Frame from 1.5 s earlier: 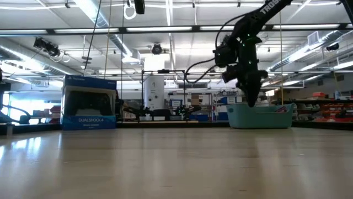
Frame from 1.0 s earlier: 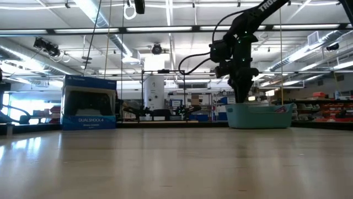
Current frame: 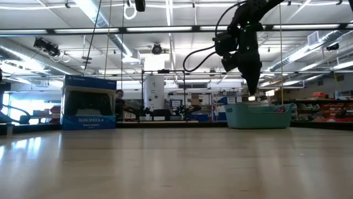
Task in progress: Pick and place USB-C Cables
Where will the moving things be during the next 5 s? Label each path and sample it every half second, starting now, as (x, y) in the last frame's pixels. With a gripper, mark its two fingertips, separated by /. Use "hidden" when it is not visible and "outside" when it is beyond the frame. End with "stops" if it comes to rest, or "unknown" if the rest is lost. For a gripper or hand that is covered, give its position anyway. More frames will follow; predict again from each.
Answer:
teal plastic basket: (259, 116) (259, 116) (259, 116) (254, 116) (247, 116) (239, 116) (239, 116) (239, 116) (239, 116) (238, 116) (242, 116)
robot's right gripper: (252, 93)/(252, 95) (248, 92)/(249, 95) (251, 94)/(250, 95) (236, 100)/(237, 103) (237, 105)/(238, 108) (217, 88)/(218, 93) (227, 90)/(229, 90) (244, 97)/(241, 97) (233, 107)/(227, 106) (229, 103)/(225, 102) (229, 116)/(225, 115)

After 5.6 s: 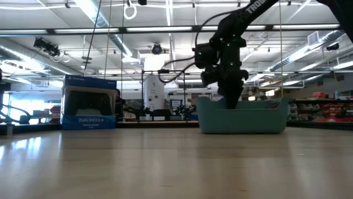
teal plastic basket: (243, 116) (217, 114) (201, 115) (194, 115) (188, 117) (183, 117) stops
robot's right gripper: (231, 114)/(231, 114) (210, 116)/(210, 116) (198, 111)/(198, 111) (191, 109)/(191, 109) (183, 114)/(183, 114) (180, 114)/(180, 114) (180, 114)/(180, 114) (181, 115)/(181, 115) (181, 109)/(181, 110) (182, 83)/(182, 85) (204, 54)/(205, 57)

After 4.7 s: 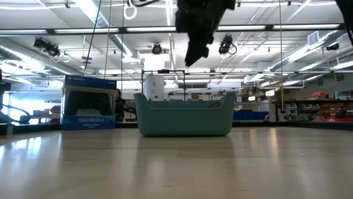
robot's left gripper: outside outside outside (107, 13)/(107, 13) (103, 37)/(103, 37) (96, 42)/(96, 42) (86, 43)/(86, 43) (89, 50)/(89, 50) stops
robot's right gripper: (186, 64)/(186, 68) (216, 55)/(216, 56) (231, 38)/(231, 38) (225, 32)/(225, 32) (238, 49)/(238, 49) (255, 50)/(255, 50) (264, 53)/(264, 53) (276, 62)/(276, 62) (277, 55)/(277, 55) (284, 54)/(283, 56) (284, 54)/(283, 55)

